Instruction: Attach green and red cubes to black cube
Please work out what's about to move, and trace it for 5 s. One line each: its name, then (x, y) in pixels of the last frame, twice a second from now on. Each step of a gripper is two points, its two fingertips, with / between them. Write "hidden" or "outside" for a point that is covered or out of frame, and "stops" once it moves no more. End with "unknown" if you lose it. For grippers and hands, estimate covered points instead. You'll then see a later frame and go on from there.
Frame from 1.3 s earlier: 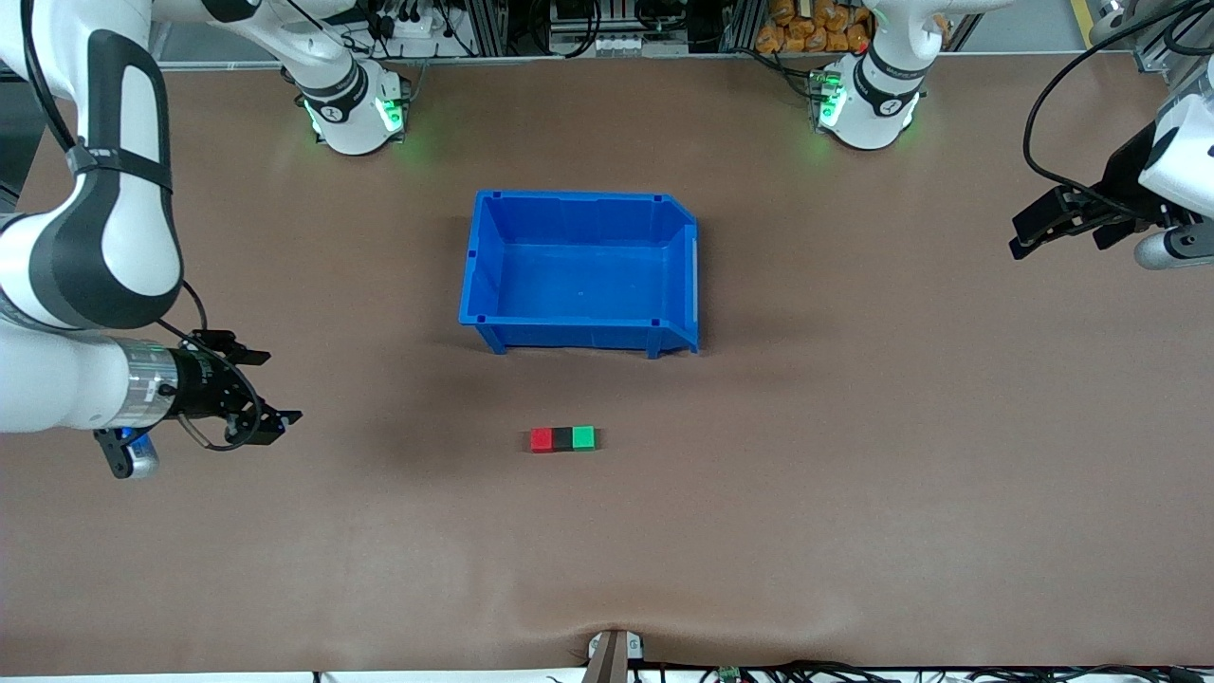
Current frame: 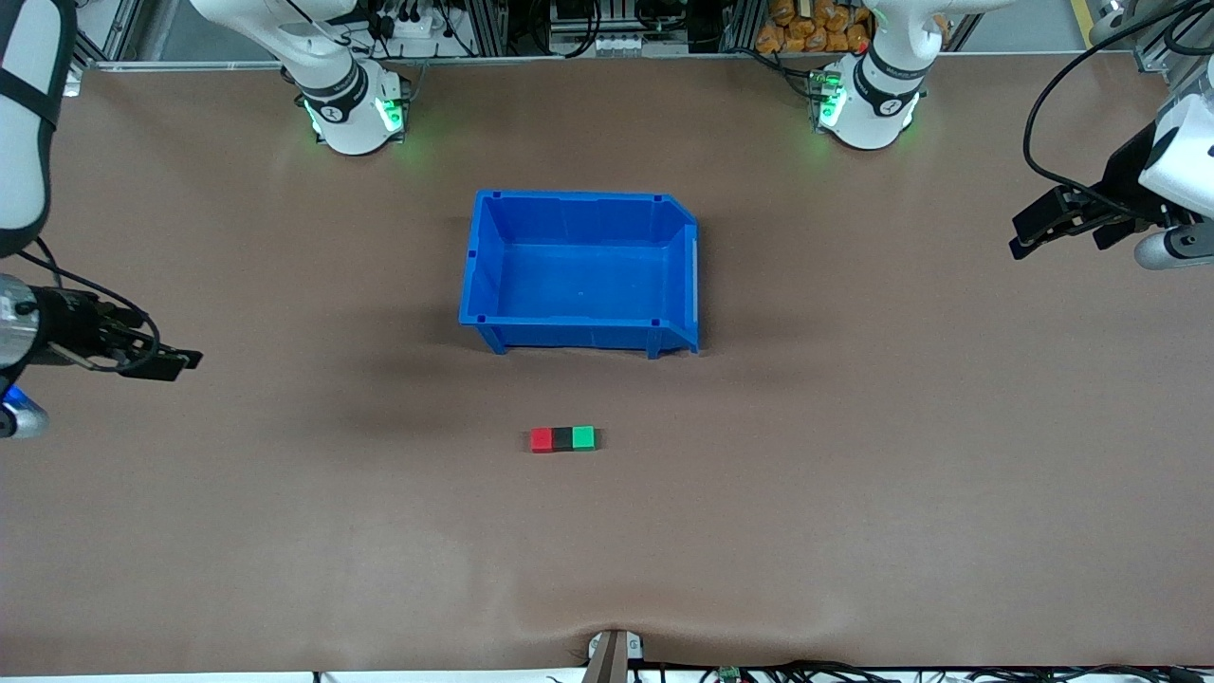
left gripper: (201, 357)/(159, 345) (177, 333)/(128, 324) (171, 325)/(120, 316) (163, 321)/(111, 311) (138, 309)/(80, 303) (111, 287)/(43, 282) (106, 262)/(33, 254) (112, 240)/(35, 229) (113, 233)/(32, 221) (117, 232)/(35, 223) (123, 229)/(40, 225)

